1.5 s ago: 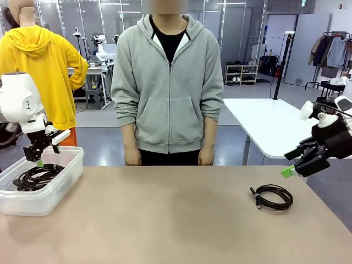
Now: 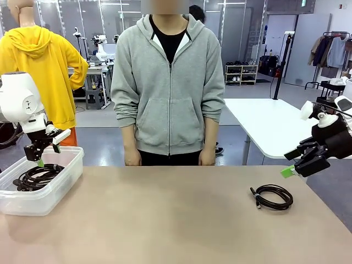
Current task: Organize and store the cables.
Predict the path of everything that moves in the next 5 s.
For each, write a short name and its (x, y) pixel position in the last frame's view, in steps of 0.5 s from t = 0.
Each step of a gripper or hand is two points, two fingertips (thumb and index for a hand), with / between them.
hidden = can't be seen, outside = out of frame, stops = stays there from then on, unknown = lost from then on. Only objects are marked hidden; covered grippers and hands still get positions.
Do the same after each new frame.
robot's left gripper: (42, 166)/(58, 154) (35, 150)/(49, 137) (24, 158)/(27, 143) (35, 171)/(35, 154) stops
robot's right gripper: (287, 159)/(284, 174) (287, 159)/(283, 174) (287, 159)/(283, 174) (287, 159)/(283, 174) (287, 159)/(283, 174) (287, 159)/(283, 174) (283, 159)/(265, 168) (280, 173)/(258, 176) (270, 189)/(248, 189) (268, 197)/(247, 197) (267, 199)/(247, 199)

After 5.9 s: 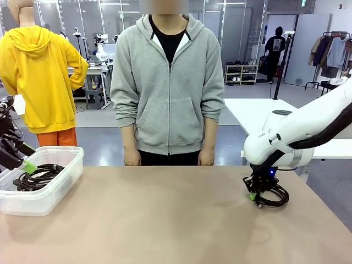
coiled black cable: (271, 195) (268, 179) (268, 171) (259, 172) (225, 178) (186, 190) (171, 201) (169, 205) stops
hand on the left: (140, 164)/(135, 169) (140, 164)/(136, 169) (139, 164)/(135, 169) (136, 164)/(132, 168) (133, 163)/(129, 167) (132, 160)/(129, 163) (133, 161)/(129, 164) (134, 164)/(130, 167) stops
robot's right gripper: (259, 199)/(254, 200) (255, 184)/(251, 185) (253, 172)/(249, 172) (251, 174)/(247, 175) (214, 184)/(209, 185) (167, 196)/(162, 197) (157, 207)/(151, 208) (164, 203)/(142, 206) (175, 180)/(150, 180) (223, 167)/(201, 171) (286, 160)/(270, 170)

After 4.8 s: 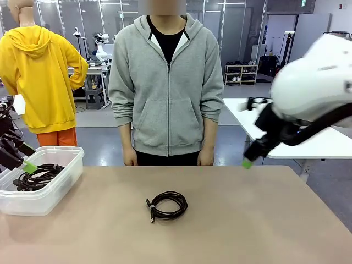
robot's left gripper: (34, 170)/(34, 154) (34, 170)/(34, 154) (34, 170)/(34, 154) (50, 171)/(49, 155) (119, 176)/(111, 163) (134, 174)/(123, 163) (138, 176)/(125, 166) (157, 177)/(133, 174) (157, 182)/(132, 183) (163, 198)/(140, 201) (167, 206)/(143, 210)
robot's right gripper: (261, 158)/(244, 167) (315, 172)/(302, 182) (317, 173)/(305, 183) stops

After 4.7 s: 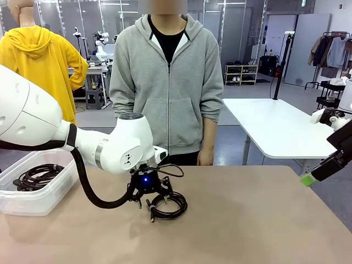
coiled black cable: (168, 206) (168, 206) (168, 206) (167, 202) (164, 194) (158, 183) (147, 171) (105, 157) (57, 149) (50, 156) (43, 163)
robot's left gripper: (166, 201)/(142, 205) (166, 207)/(143, 210) (161, 209)/(146, 211) (155, 209)/(151, 210) (148, 190)/(144, 190) (140, 171)/(136, 170) (139, 175)/(135, 175) (98, 152)/(94, 151) (29, 149)/(25, 148) (15, 156)/(11, 156) (29, 165)/(25, 165)

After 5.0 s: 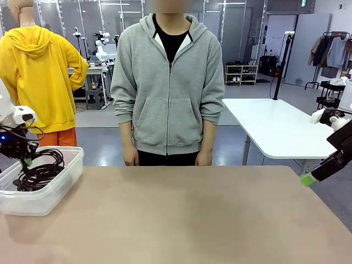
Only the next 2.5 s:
coiled black cable: (43, 163) (46, 172) stops
robot's left gripper: (29, 165)/(25, 165) (38, 167)/(16, 168) (38, 164)/(14, 165) stops

